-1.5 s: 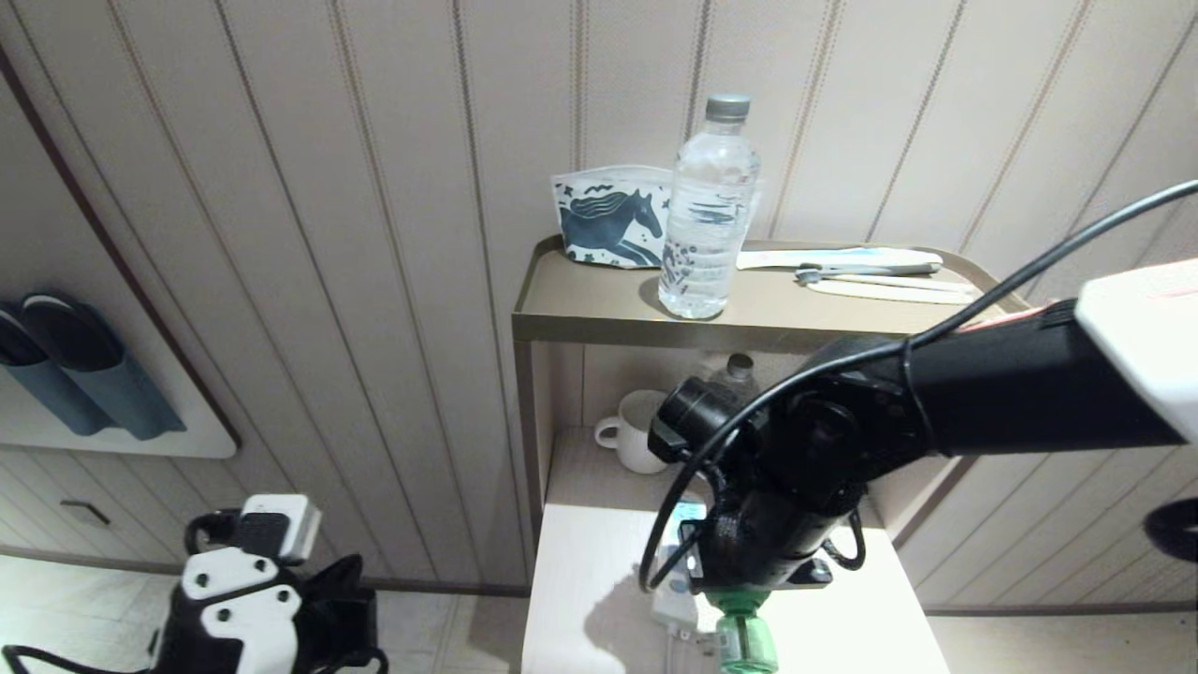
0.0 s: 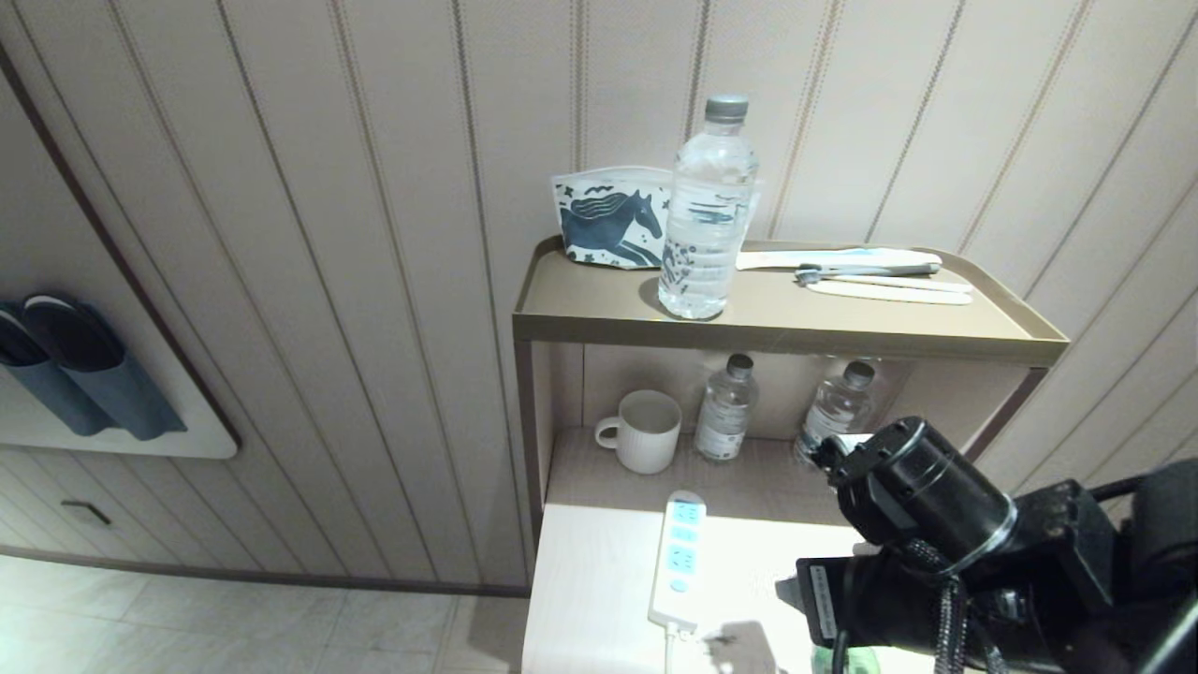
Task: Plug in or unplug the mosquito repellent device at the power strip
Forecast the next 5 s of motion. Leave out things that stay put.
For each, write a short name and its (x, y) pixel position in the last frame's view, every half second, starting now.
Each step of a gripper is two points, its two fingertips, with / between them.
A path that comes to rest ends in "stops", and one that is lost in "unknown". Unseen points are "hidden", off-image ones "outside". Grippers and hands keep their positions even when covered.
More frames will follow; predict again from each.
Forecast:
green and white mosquito repellent device: (846, 627) (822, 564) (805, 538) (791, 517) (759, 510) (716, 508) (700, 505) stops
robot's right gripper: (782, 589)/(842, 586) (769, 528)/(825, 516) (748, 502)/(803, 491) (762, 483)/(816, 480) (745, 471)/(794, 473) (688, 473)/(734, 471) (671, 466)/(715, 464) stops

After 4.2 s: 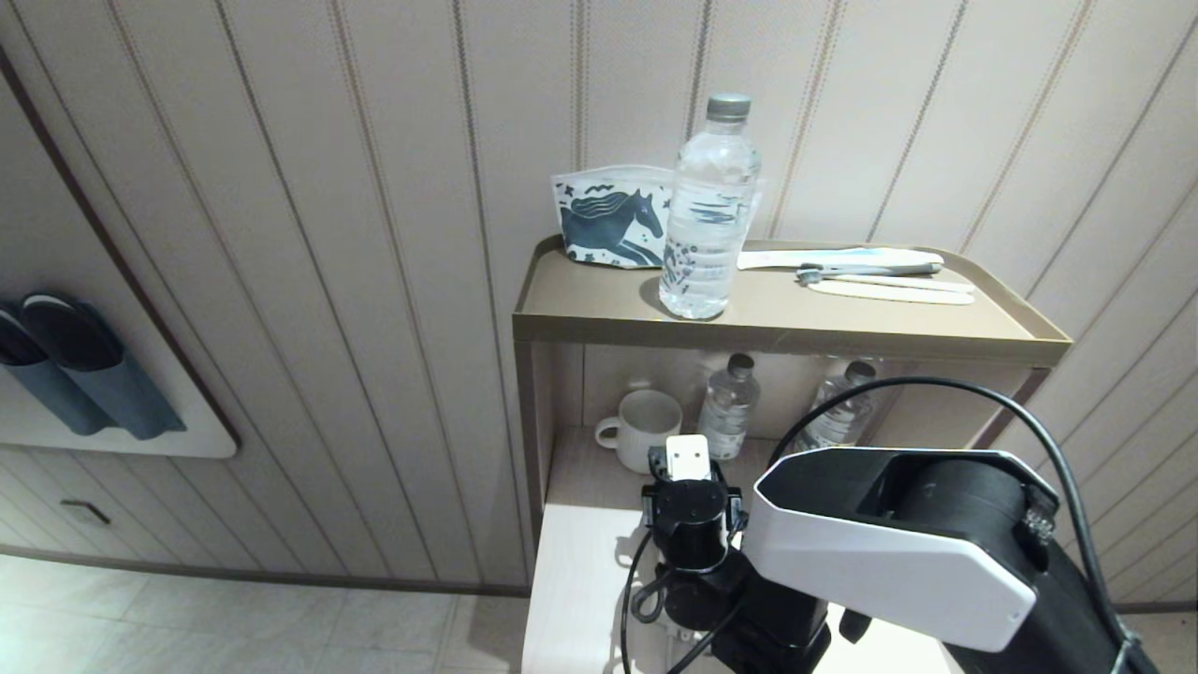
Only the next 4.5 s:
robot's right gripper: (666, 458)/(709, 458) (668, 460)/(710, 458) (661, 462)/(718, 460) (659, 465)/(730, 461) (666, 497)/(747, 484) (718, 524)/(746, 517) (828, 541)/(832, 540) (1186, 534)/(1192, 535) outside outside

